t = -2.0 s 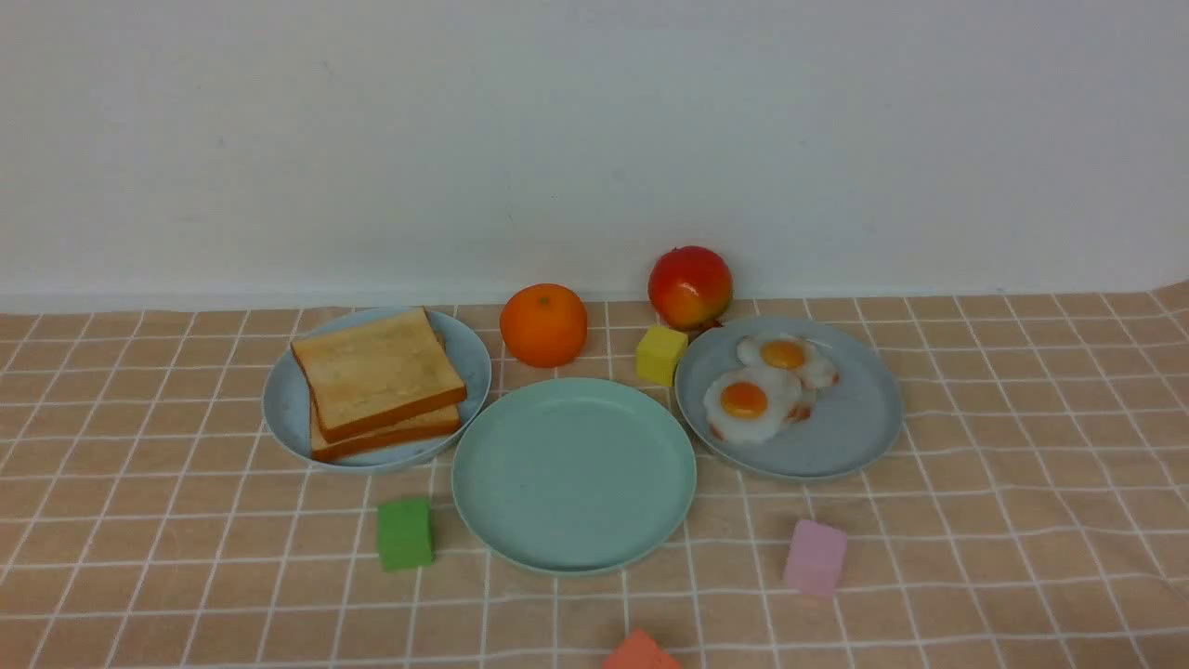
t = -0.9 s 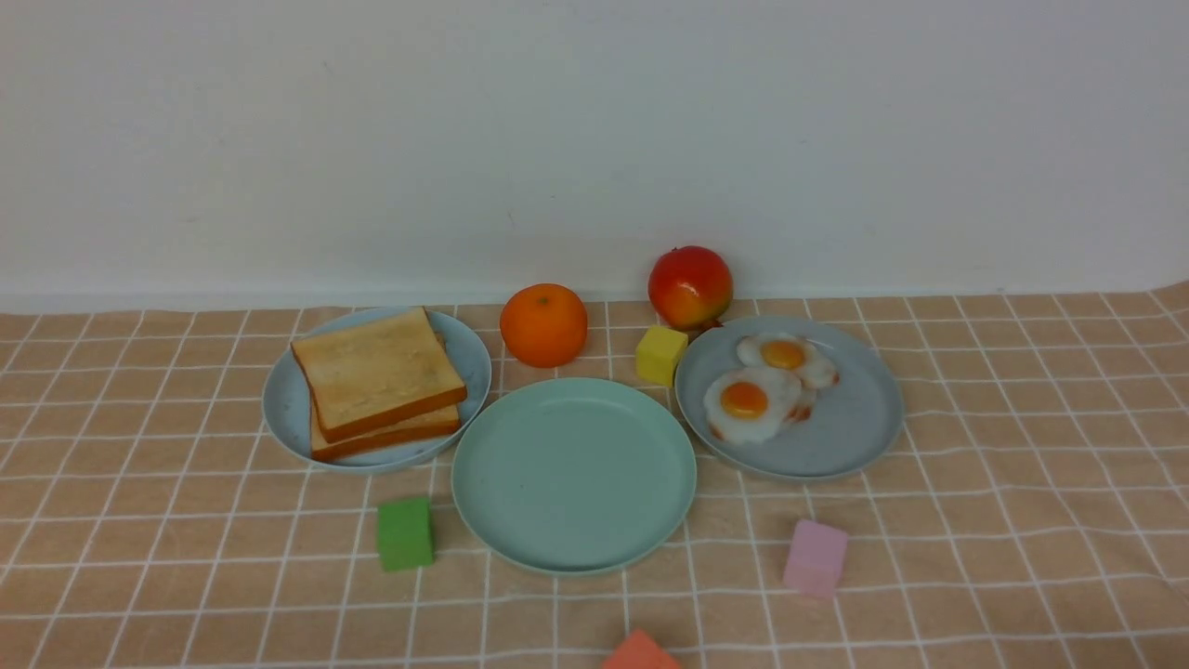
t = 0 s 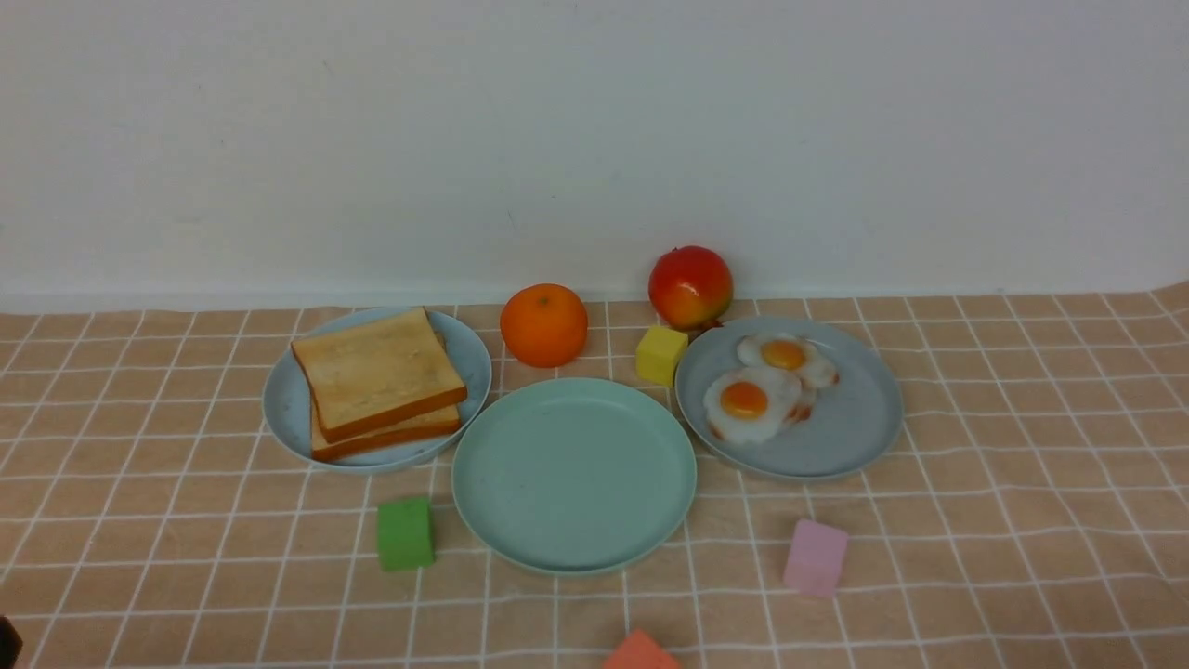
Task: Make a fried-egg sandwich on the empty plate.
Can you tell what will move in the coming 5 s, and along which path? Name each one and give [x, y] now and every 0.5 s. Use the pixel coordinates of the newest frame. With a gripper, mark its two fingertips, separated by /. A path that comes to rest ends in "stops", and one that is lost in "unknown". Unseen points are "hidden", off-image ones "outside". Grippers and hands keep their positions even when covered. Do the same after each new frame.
slice of toast: [377, 374] [377, 374] [377, 374] [377, 374] [377, 374] [377, 374] [379, 374] [414, 338] [582, 414] [576, 455] [576, 474]
robot's left gripper: outside outside outside [119, 320]/[157, 295] [244, 354]/[279, 331] [305, 391]/[352, 365] [320, 412]/[352, 395] [353, 356]/[356, 354] [519, 419]/[522, 418] [506, 467]/[522, 462] [448, 395]/[507, 384]
robot's right gripper: outside outside outside [1169, 374]/outside [1043, 426]/[1082, 433] [1030, 440]/[1068, 447] [1027, 455]/[1065, 461] [1026, 464]/[1064, 471] [1029, 459]/[1068, 465] [1033, 447]/[1072, 453] [1027, 394]/[1065, 403]

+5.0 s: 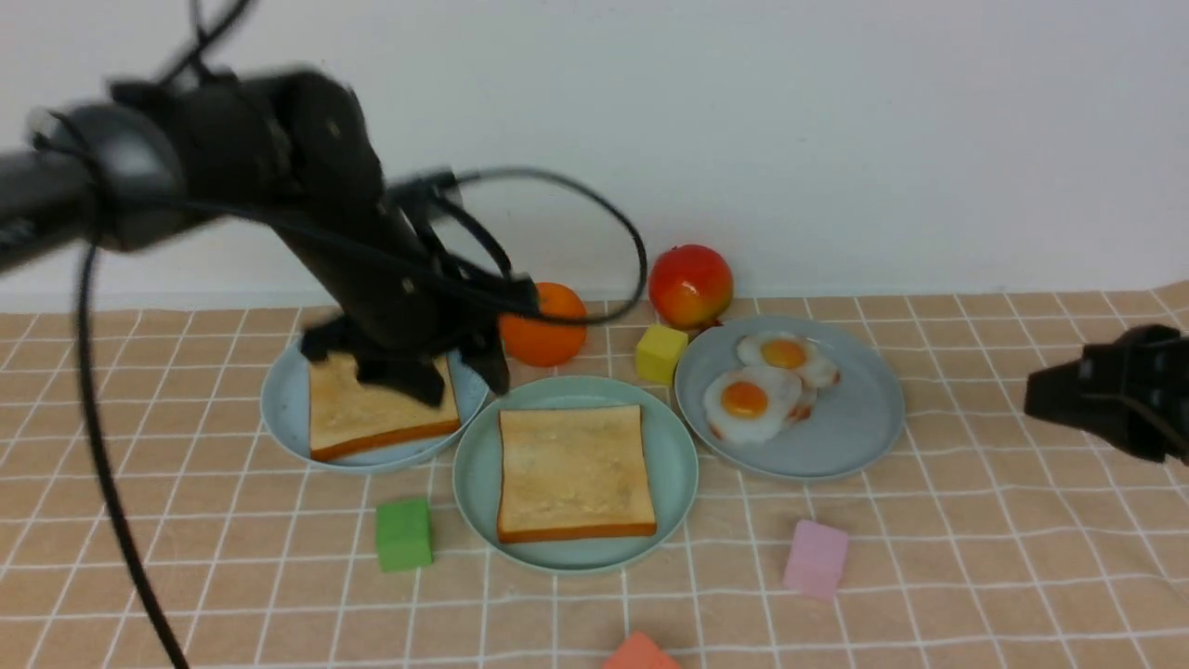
robot's left gripper: [448, 395]/[507, 384] [570, 370]/[577, 371] [505, 414]/[505, 414] [506, 413]/[506, 413] [505, 414]/[505, 414] [501, 429]/[502, 429] [500, 431]/[501, 431] [492, 435]/[495, 436] [386, 483]/[390, 485] [386, 473]/[391, 476] [385, 470]/[393, 474]
robot's right gripper: [1027, 394]/[1065, 403] [881, 362]/[927, 380] [801, 361]/[840, 380] [777, 370]/[813, 390] [777, 382]/[796, 394] [774, 382]/[786, 390] [764, 383]/[784, 398] [773, 393]/[774, 393] [794, 353]/[794, 353] [777, 400]/[812, 420] [749, 404]/[763, 416]

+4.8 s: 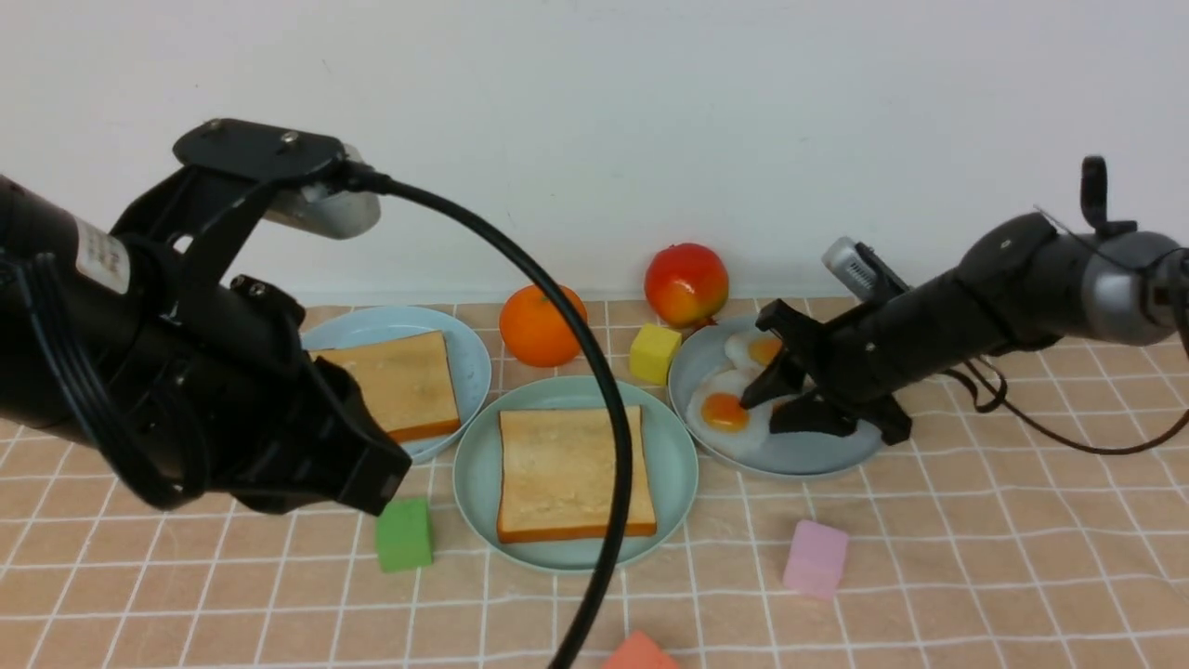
slice of toast: [383, 396] [383, 396] [383, 396] [383, 396] [383, 396] [383, 396] [383, 396] [383, 396] [422, 341] [527, 405] [578, 449]
fried egg: [730, 413] [728, 376] [674, 352] [571, 440] [561, 462] [561, 463] [561, 463] [561, 463] [561, 463] hidden hidden
robot's left gripper: [385, 471]/[392, 474] [383, 473]/[392, 477] [376, 487]/[387, 492] [372, 485]/[383, 491] [381, 434]/[394, 441] [284, 308]/[298, 308] [293, 377]/[330, 359] [310, 427]/[356, 405] [319, 341]/[325, 339] [484, 448]/[490, 446] [514, 466]/[520, 463]
robot's right gripper: [745, 399]/[772, 422] [757, 408]/[767, 416] [713, 336]/[723, 341] [593, 442]/[603, 446] [610, 370]/[649, 382] [791, 291]/[800, 288] [865, 495]/[866, 495] [849, 506]/[849, 505] [840, 512]/[841, 511] [835, 463]/[839, 461] [835, 458]/[842, 454]

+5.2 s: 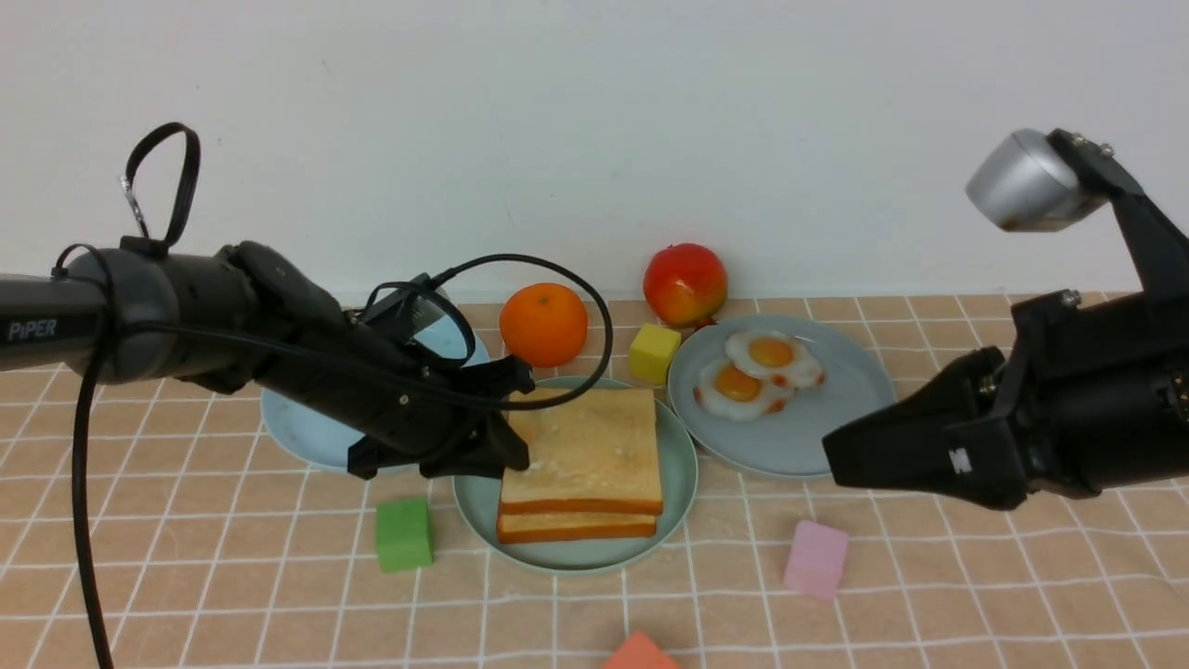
robot's left gripper: [512, 466]/[523, 460] [477, 462]/[525, 441] [363, 349]/[399, 339] outside outside outside outside outside outside stops
robot's right gripper: [835, 459]/[842, 456] [862, 448]/[871, 441] [1052, 545]/[1066, 532] outside outside outside outside outside outside outside outside

